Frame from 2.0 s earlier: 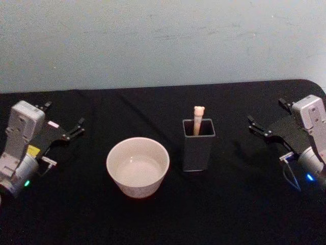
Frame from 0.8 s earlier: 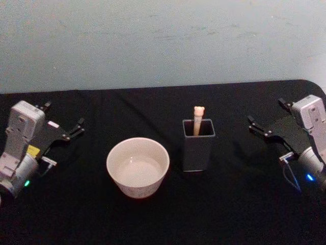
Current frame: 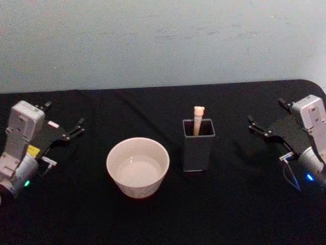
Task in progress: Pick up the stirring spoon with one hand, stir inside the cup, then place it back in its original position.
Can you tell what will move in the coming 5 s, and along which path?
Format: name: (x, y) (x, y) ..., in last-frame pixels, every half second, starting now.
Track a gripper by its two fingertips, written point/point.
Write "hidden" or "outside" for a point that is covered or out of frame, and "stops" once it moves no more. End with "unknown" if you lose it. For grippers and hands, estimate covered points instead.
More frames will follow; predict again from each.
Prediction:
robot's right gripper: (252, 118)/(281, 102) (251, 118)/(280, 102) (242, 109)/(270, 93) (224, 110)/(245, 93) (209, 119)/(225, 100) (199, 126)/(212, 104) (192, 123)/(203, 101) (188, 124)/(199, 101) (186, 126)/(197, 102) (186, 125)/(197, 103) (188, 119)/(194, 107)

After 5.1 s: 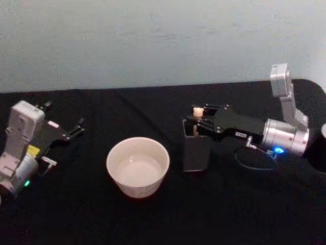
metal spoon with cream bear handle: (196, 135) (196, 136) (197, 130) (205, 108) (197, 96) (182, 92) (158, 105) (144, 120) (138, 136) (139, 140) (142, 143)
robot's right gripper: (189, 118)/(194, 109) (191, 116)/(193, 111) (193, 109)/(196, 104) (203, 85)/(207, 79) (205, 64)/(210, 58) (178, 66)/(183, 60) (150, 81)/(154, 74) (134, 102)/(138, 96) (128, 119)/(132, 112) (127, 125)/(131, 118) (136, 122)/(140, 116)

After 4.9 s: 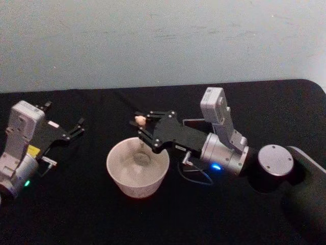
metal spoon with cream bear handle: (142, 141) (142, 150) (139, 159) (129, 152) (138, 140) (149, 143) (144, 144) (135, 145) (134, 146) (143, 148) (148, 151)
robot's right gripper: (133, 123)/(137, 116) (143, 127)/(147, 120) (130, 141)/(133, 133) (120, 134)/(123, 127) (130, 121)/(133, 115) (142, 123)/(147, 116) (136, 138)/(140, 131) (120, 135)/(124, 129) (125, 122)/(129, 116) (140, 122)/(144, 116) (141, 134)/(145, 127)

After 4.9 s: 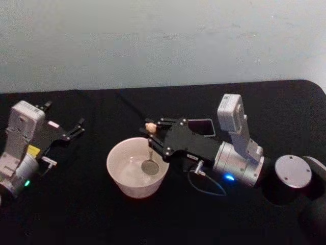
metal spoon with cream bear handle: (151, 149) (135, 161) (125, 148) (137, 139) (150, 142) (145, 155) (132, 158) (135, 146) (143, 142) (144, 132) (151, 114)
robot's right gripper: (143, 130)/(147, 124) (127, 143)/(131, 136) (117, 129)/(120, 122) (129, 121)/(133, 114) (142, 124)/(146, 117) (138, 139)/(142, 132) (120, 139)/(124, 132) (128, 126)/(132, 120) (135, 123)/(139, 117) (137, 116)/(141, 109) (146, 92)/(151, 85)

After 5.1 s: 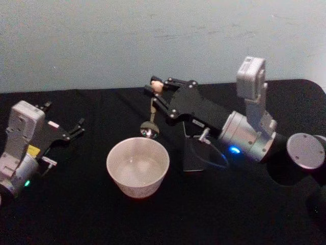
metal spoon with cream bear handle: (152, 110) (178, 98) (197, 98) (204, 106) (202, 118) (200, 130) (199, 134) (200, 135) (202, 134) stops
robot's right gripper: (148, 88)/(154, 81) (176, 74)/(181, 67) (201, 73)/(207, 67) (202, 84)/(208, 78) (200, 98)/(206, 93) (197, 110)/(202, 106) (198, 114)/(204, 110) (197, 114)/(204, 109) (190, 117)/(210, 104) (187, 115)/(213, 99) (215, 75)/(246, 60)

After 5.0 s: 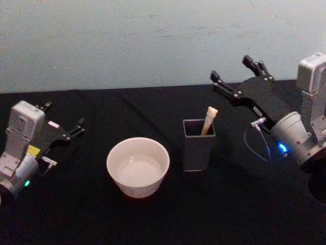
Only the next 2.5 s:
robot's right gripper: (215, 75)/(246, 60) (226, 106)/(256, 97) (219, 120)/(248, 109) stops

